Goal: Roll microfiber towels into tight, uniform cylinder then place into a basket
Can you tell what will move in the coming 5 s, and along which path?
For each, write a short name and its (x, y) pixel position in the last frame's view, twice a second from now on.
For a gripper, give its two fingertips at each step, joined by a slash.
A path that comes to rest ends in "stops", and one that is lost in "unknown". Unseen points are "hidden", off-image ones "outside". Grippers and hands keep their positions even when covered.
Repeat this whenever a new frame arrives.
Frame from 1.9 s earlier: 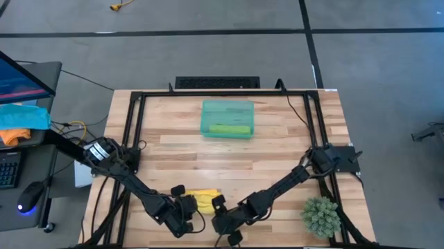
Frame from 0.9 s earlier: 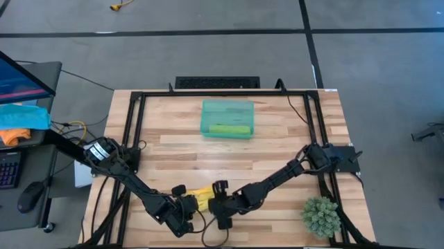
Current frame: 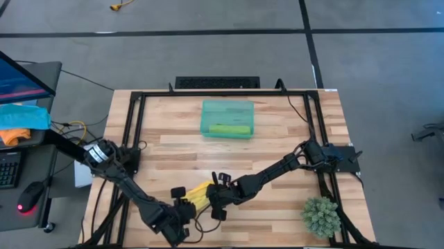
robot's left gripper: (193, 206)/(193, 212) (197, 212)/(197, 218) (195, 205)/(195, 210) (191, 200)/(192, 206) (192, 197)/(193, 203) stops
robot's right gripper: (211, 199)/(213, 194) (211, 200)/(212, 195) (211, 201)/(212, 196) (211, 203)/(212, 198) (211, 205)/(212, 200) (214, 203)/(216, 198) (219, 210)/(219, 204) (215, 214)/(213, 209) (216, 207)/(212, 198) (215, 197)/(214, 188) (214, 192)/(214, 190)

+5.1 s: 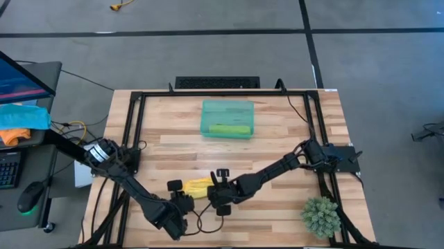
yellow microfiber towel: (201, 188) (201, 194) (202, 199) (204, 199) (205, 199) (205, 199) (206, 198) (206, 198) (206, 196) (206, 194) (206, 192)
robot's left gripper: (188, 196)/(189, 202) (188, 202)/(188, 207) (191, 208)/(190, 214) (194, 197)/(193, 202) (194, 193)/(194, 198) (193, 194)/(193, 200) (193, 196)/(193, 201) (194, 195)/(195, 201) (194, 196)/(195, 201) (196, 195)/(197, 200) (196, 199)/(197, 204)
robot's right gripper: (214, 192)/(214, 191) (212, 204)/(212, 203) (211, 207)/(211, 206) (212, 210)/(213, 208) (211, 211)/(212, 209) (212, 212)/(213, 207) (210, 216)/(210, 209) (209, 214)/(209, 208) (211, 202)/(213, 196) (215, 195)/(218, 190) (215, 192)/(218, 188)

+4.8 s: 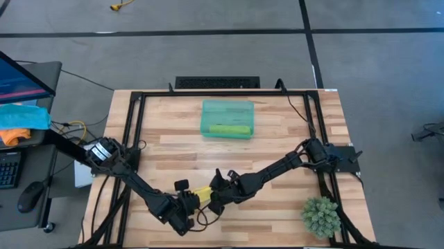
robot's right gripper: (215, 193)/(218, 188) (215, 193)/(218, 188) (214, 194)/(217, 190) (215, 198)/(218, 193) (218, 197)/(221, 190) (237, 191)/(238, 184) (249, 190)/(250, 186) (229, 195)/(230, 192) (223, 188)/(224, 185) (219, 188)/(220, 179) (214, 190)/(217, 180)

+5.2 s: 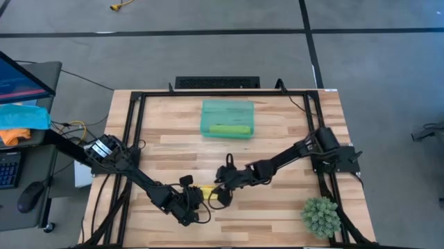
yellow microfiber towel: (207, 192) (207, 192) (207, 192) (207, 195) (207, 196) (207, 196) (207, 196) (207, 196) (207, 196) (211, 195) (213, 182)
robot's left gripper: (200, 195)/(201, 201) (200, 195)/(201, 201) (201, 193)/(202, 202) (192, 186)/(192, 196) (172, 170)/(176, 177) (183, 177)/(185, 183) (190, 182)/(193, 191) (193, 185)/(198, 194) (197, 189)/(199, 194) (202, 192)/(202, 194) (205, 178)/(205, 179)
robot's right gripper: (212, 192)/(215, 182) (215, 196)/(217, 187) (217, 193)/(218, 192) (218, 194)/(218, 193) (219, 196)/(219, 195) (218, 196)/(219, 195) (218, 196)/(218, 194) (218, 196)/(218, 194) (218, 196)/(219, 195) (221, 193)/(222, 192) (222, 181)/(223, 180)

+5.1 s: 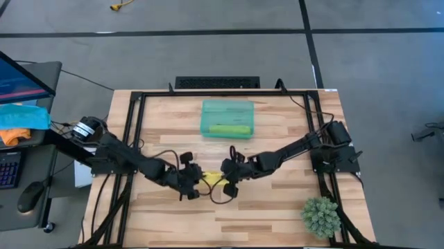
yellow microfiber towel: (214, 178) (218, 148) (222, 132) (227, 117) (228, 113) (229, 115) (230, 114) (233, 116) stops
robot's left gripper: (206, 175)/(206, 175) (208, 147)/(208, 148) (212, 115)/(212, 115) (218, 108)/(218, 108) (221, 110)/(221, 111) (220, 111)/(221, 113) (217, 105)/(220, 111) (211, 102)/(213, 107) (201, 117)/(203, 123) (188, 139)/(189, 145) (177, 150)/(176, 157)
robot's right gripper: (222, 177)/(222, 176) (224, 149)/(224, 148) (230, 120)/(230, 119) (232, 112)/(233, 111) (239, 112)/(239, 112) (240, 114)/(240, 113) (240, 114)/(241, 113) (238, 116)/(242, 110) (239, 128)/(243, 119) (253, 156)/(253, 145) (265, 160)/(265, 148)

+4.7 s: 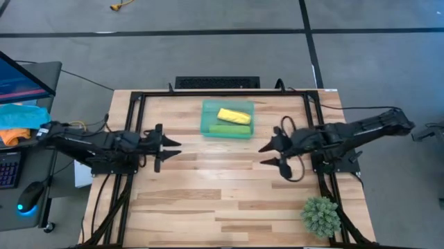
robot's left gripper: (183, 144)/(183, 150) (175, 153)/(174, 160) (168, 155)/(165, 162) (170, 152)/(169, 160) (173, 140)/(173, 147) (174, 148)/(173, 155) (171, 148)/(169, 155) (170, 147)/(169, 154) (172, 140)/(173, 147) stops
robot's right gripper: (259, 162)/(258, 151) (267, 161)/(266, 149) (273, 156)/(274, 145) (274, 151)/(275, 141) (278, 139)/(280, 129) stops

